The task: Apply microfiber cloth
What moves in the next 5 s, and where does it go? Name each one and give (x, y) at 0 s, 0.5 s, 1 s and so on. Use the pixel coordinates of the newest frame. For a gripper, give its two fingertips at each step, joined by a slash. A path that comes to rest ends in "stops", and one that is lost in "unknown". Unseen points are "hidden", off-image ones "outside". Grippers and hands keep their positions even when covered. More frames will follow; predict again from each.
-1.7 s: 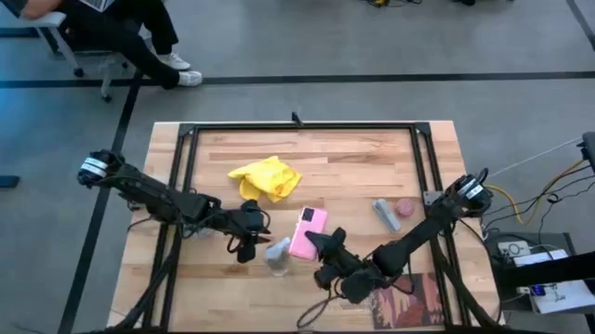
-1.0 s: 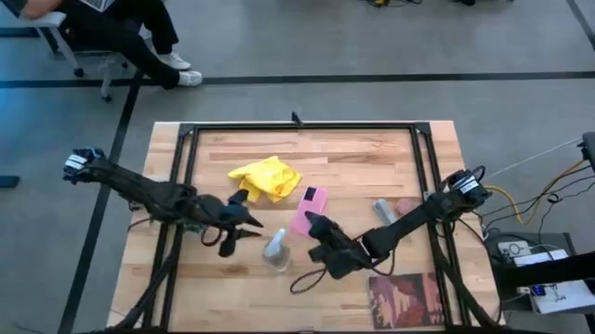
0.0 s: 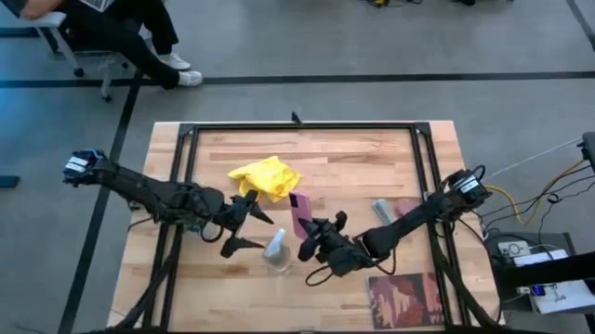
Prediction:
pink smartphone: (301, 216) (302, 217) (303, 218) (303, 218) (302, 218) (297, 212) (297, 211) (301, 214) (305, 219) (311, 232) (321, 247)
clear spray bottle: (277, 252) (279, 253) (282, 253) (284, 253) (284, 252) (284, 252) (284, 248) (277, 247) (275, 241) stops
left gripper: (266, 247)/(274, 224) (269, 250)/(281, 227) (272, 253)/(287, 230) (276, 257)/(295, 233) (274, 256)/(292, 232) (274, 256)/(291, 233) (275, 251)/(285, 236) (267, 250)/(279, 230) (264, 245)/(274, 220) (261, 231)/(262, 210) (254, 243)/(252, 226)
right gripper: (298, 219)/(309, 219) (299, 220)/(309, 220) (300, 220)/(309, 220) (300, 221)/(310, 221) (299, 221)/(309, 221) (294, 215)/(304, 214) (294, 215)/(304, 214) (297, 217)/(304, 219) (302, 218)/(307, 223) (308, 231)/(312, 235) (315, 245)/(318, 250)

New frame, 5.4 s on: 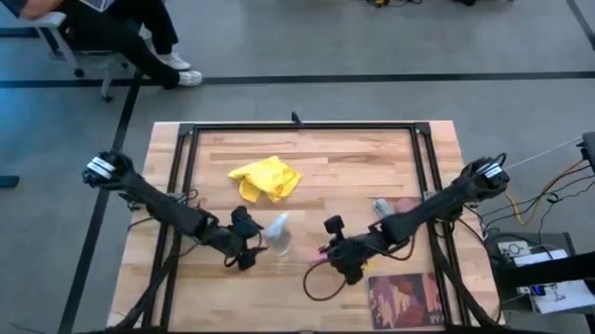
pink smartphone: (327, 253) (330, 249) (329, 231) (323, 221) (322, 222) (322, 227) (323, 231) (321, 225) (319, 215) (320, 216) (313, 228)
yellow microfiber cloth: (266, 178) (266, 178) (266, 178) (266, 178) (274, 197) (284, 222) (294, 246) (309, 242) (326, 232) (312, 208) (292, 201)
clear spray bottle: (278, 236) (319, 213) (341, 199) (347, 190) stops
left gripper: (268, 248)/(265, 229) (305, 224)/(299, 205) (299, 213)/(295, 199) (270, 193)/(266, 184) (269, 208)/(266, 200) (277, 232)/(275, 224) (285, 256)/(284, 248) (301, 249)/(300, 242) (320, 234)/(318, 227) (305, 212)/(303, 205) (282, 210)/(281, 195)
right gripper: (320, 250)/(323, 256) (324, 245)/(325, 251) (325, 225)/(323, 232) (321, 215)/(318, 221) (320, 217)/(317, 223) (320, 221)/(318, 228) (321, 226)/(318, 232) (319, 219)/(316, 226) (318, 210)/(314, 217) (318, 211)/(315, 218) (311, 223)/(311, 230)

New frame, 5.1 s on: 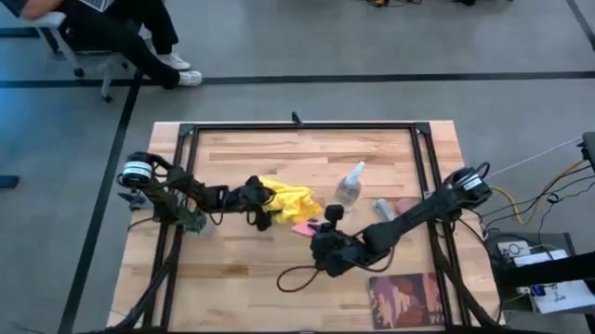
pink smartphone: (311, 230) (301, 234) (299, 232) (298, 230) (299, 225) (302, 222) (305, 220) (306, 222) (304, 230) (298, 235) (293, 240)
yellow microfiber cloth: (289, 201) (285, 202) (290, 205) (293, 207) (291, 205) (288, 214) (285, 224) stops
left gripper: (278, 211)/(277, 194) (282, 214)/(278, 196) (288, 226)/(287, 214) (292, 230)/(294, 223) (288, 204)/(292, 199) (287, 222)/(291, 217) (289, 245)/(292, 239) (291, 241)/(294, 235) (287, 239)/(290, 233) (285, 236)/(289, 232) (284, 234)/(287, 230)
right gripper: (310, 225)/(310, 232) (299, 229)/(302, 235) (298, 229)/(302, 233) (298, 229)/(302, 231) (298, 226)/(304, 228) (300, 224)/(305, 225) (301, 222)/(307, 224) (302, 223)/(308, 225) (300, 231)/(305, 233) (294, 235)/(299, 238) (288, 238)/(292, 243)

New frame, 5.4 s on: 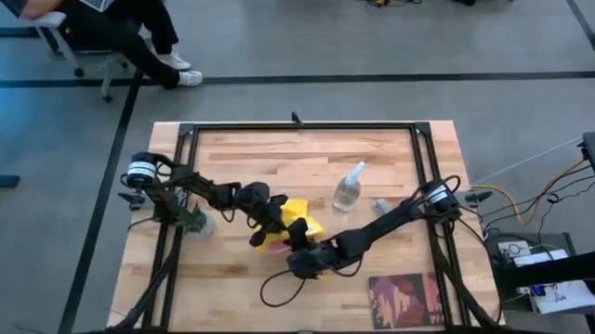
pink smartphone: (288, 244) (283, 231) (278, 225) (280, 228) (280, 235) stops
left gripper: (283, 232)/(286, 228) (270, 227)/(275, 222) (256, 222)/(258, 210) (261, 218)/(264, 206) (267, 227)/(270, 219) (268, 228)/(271, 222) (268, 226)/(271, 221) (269, 225)/(272, 221) (270, 226)/(273, 222) stops
right gripper: (284, 241)/(287, 247) (280, 228)/(283, 235) (274, 223)/(277, 228) (273, 226)/(278, 232) (274, 229)/(279, 236) (284, 236)/(286, 241) stops

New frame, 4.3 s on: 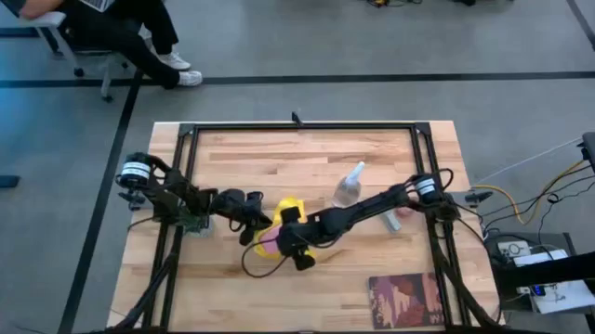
pink smartphone: (282, 238) (282, 237) (282, 237) (284, 238) (288, 239) (289, 240) (289, 242) (289, 239) (291, 237) (293, 236) (295, 235)
left gripper: (271, 226)/(273, 223) (273, 227)/(275, 223) (275, 228)/(278, 224) (278, 230)/(281, 226) (278, 231)/(281, 228) (279, 232)/(281, 228) (281, 234)/(284, 229) (280, 236)/(283, 232) stops
right gripper: (282, 236)/(284, 242) (281, 235)/(284, 241) (281, 235)/(284, 240) (283, 235)/(287, 240) (287, 235)/(291, 240) (290, 236)/(294, 241) (289, 237)/(293, 243) (289, 235)/(293, 241) (290, 233)/(294, 239) stops

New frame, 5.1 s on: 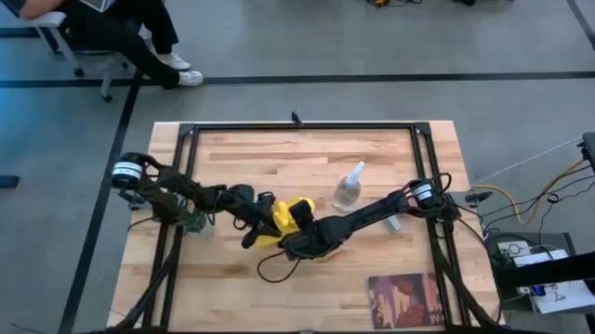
yellow microfiber cloth: (287, 224) (286, 224) (287, 222) (287, 220) (287, 220) (285, 220) (284, 219) (283, 217) (283, 218) (284, 218) (280, 205)
left gripper: (280, 238)/(282, 233) (292, 231)/(295, 227) (285, 239)/(287, 233) (279, 246)/(280, 240) (270, 239)/(271, 232) (275, 244)/(276, 237) (294, 257)/(295, 249) (297, 255)/(297, 247) stops
right gripper: (294, 232)/(297, 238) (296, 234)/(298, 239) (293, 233)/(295, 239) (289, 232)/(291, 239) (285, 235)/(287, 243) (285, 237)/(286, 244) (285, 238)/(285, 245) (281, 237)/(282, 243) (281, 240)/(283, 246) (282, 245)/(284, 250) (280, 221)/(283, 229)

